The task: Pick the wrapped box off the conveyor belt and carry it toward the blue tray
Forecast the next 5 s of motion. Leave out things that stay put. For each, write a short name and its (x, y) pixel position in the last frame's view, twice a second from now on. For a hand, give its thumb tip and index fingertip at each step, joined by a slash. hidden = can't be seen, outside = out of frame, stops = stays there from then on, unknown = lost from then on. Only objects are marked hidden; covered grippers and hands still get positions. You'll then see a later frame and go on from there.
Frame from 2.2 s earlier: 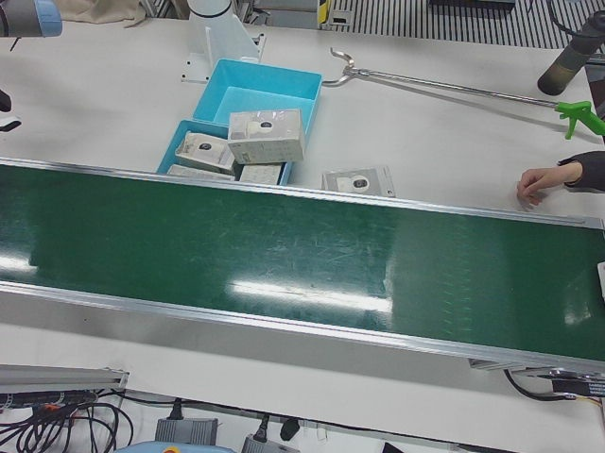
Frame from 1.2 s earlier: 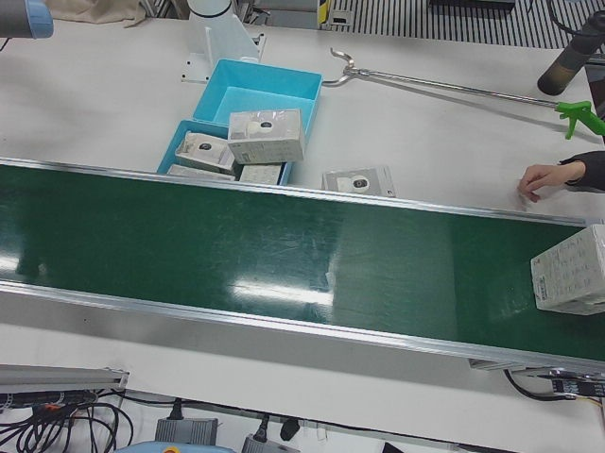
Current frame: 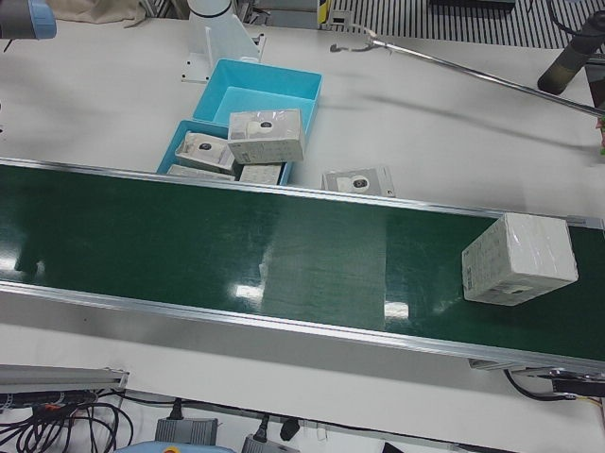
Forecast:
large wrapped white box: (519, 259) (487, 255) (455, 252) (419, 248) (385, 244) (352, 240) (320, 237) (286, 233) (253, 229) (223, 226) (193, 222)
small white printed box: (267, 136) (282, 129) (322, 130) (465, 168) (540, 187) (570, 192) (600, 198) hidden hidden hidden hidden
small gray printed box: (358, 186) (358, 186) (358, 186) (358, 186) (400, 188) (471, 192) (541, 196) stops
small white printed box: (208, 155) (209, 155) (210, 155) (210, 155) (210, 155) (210, 155) (210, 155) (210, 155) (210, 155) (212, 152) (244, 152)
metal reacher with green handle: (492, 80) (486, 111) (488, 136) (518, 143) (547, 151) (576, 158) (603, 165) (515, 143) (425, 122) (414, 132) (413, 139)
human hand: (598, 124)/(601, 151) (600, 139)/(600, 161) (601, 152)/(599, 170) outside outside outside outside outside (555, 127)/(558, 143) (542, 140)/(552, 155) (531, 151)/(548, 164)
five-fingered robot hand: (0, 107)/(3, 129) (3, 110)/(7, 132) (5, 113)/(9, 134) (4, 115)/(8, 133) (4, 115)/(6, 132) (4, 115)/(5, 130) (4, 115)/(3, 127) (6, 117)/(8, 133) (9, 119)/(13, 139) (8, 120)/(13, 143) (7, 122)/(12, 147)

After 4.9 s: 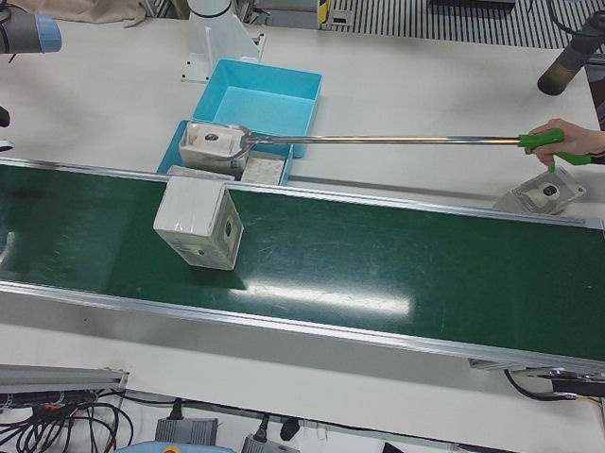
large wrapped white box: (199, 223) (169, 219) (139, 216) (110, 213) (81, 209) (56, 206) (34, 203) (11, 200) (2, 194) (62, 165) (123, 135)
small white printed box: (215, 149) (361, 162) (508, 175) stops
metal reacher with green handle: (405, 141) (448, 132) (492, 123) (454, 140) (417, 156) (405, 145) (412, 115) (418, 85) (406, 144) (410, 149) (413, 153)
human hand: (531, 151)/(548, 164) outside outside outside (528, 165)/(543, 180) (535, 155)/(549, 170) (546, 137)/(559, 152) (557, 120)/(570, 134) (530, 148)/(539, 160) (532, 150)/(543, 162) (534, 153)/(547, 164)
five-fingered robot hand: (8, 122)/(12, 146) (7, 123)/(12, 150) (7, 124)/(11, 154) (5, 124)/(9, 151) (3, 125)/(7, 148) (3, 127)/(8, 150) (5, 128)/(9, 156) (7, 130)/(11, 162) (9, 133)/(5, 233) (56, 122)/(67, 199) (103, 111)/(130, 166)

